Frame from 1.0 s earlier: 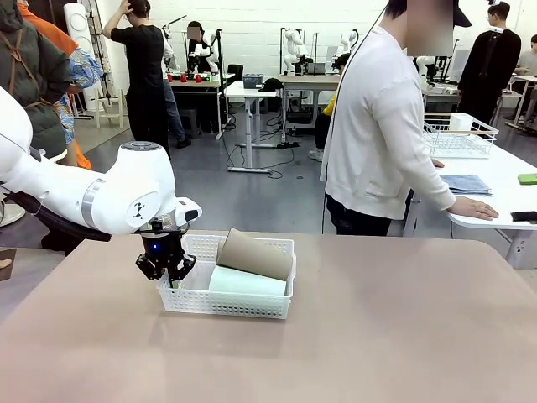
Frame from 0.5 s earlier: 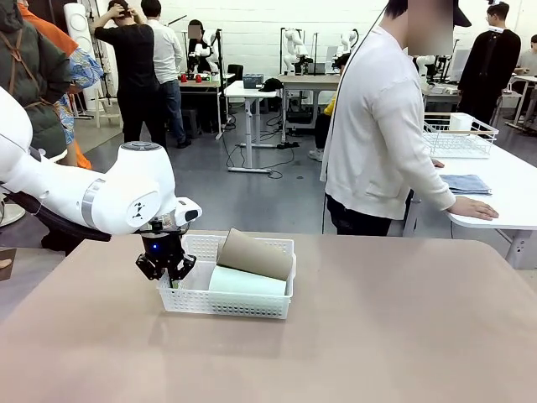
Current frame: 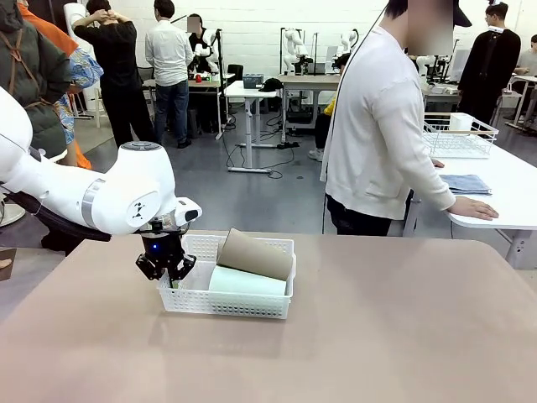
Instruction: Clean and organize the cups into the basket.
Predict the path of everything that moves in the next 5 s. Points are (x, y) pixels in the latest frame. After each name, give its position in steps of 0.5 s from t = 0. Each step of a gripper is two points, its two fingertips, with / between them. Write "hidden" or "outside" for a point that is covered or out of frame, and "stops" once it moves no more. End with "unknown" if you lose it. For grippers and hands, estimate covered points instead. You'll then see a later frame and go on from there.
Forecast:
white plastic basket: (228, 276) (218, 275) (198, 274) (142, 274) (106, 275) (103, 277) stops
beige cup: (254, 256) (245, 256) (226, 255) (171, 255) (135, 255) (131, 256) stops
mint green cup: (247, 286) (236, 286) (216, 286) (157, 286) (121, 287) (117, 289) stops
robot's left gripper: (174, 289)/(172, 289) (174, 289)/(172, 289) (141, 284)/(139, 283) (72, 279)/(70, 279) (48, 284)/(46, 283) (61, 283)/(30, 279) (59, 280)/(30, 276) (61, 278)/(23, 273) (54, 263)/(13, 259) (24, 227)/outside (13, 229)/outside

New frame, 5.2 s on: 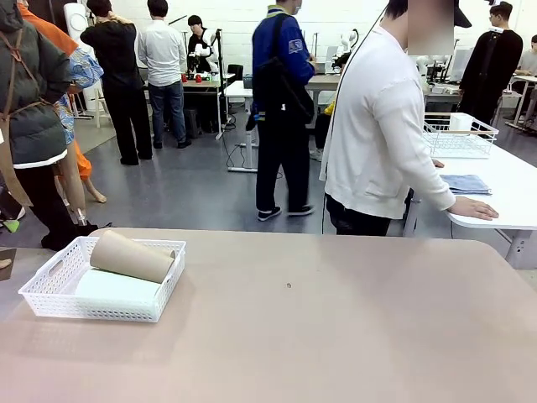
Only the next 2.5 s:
robot's left gripper: (14, 228)/outside (15, 224)/outside outside outside outside outside

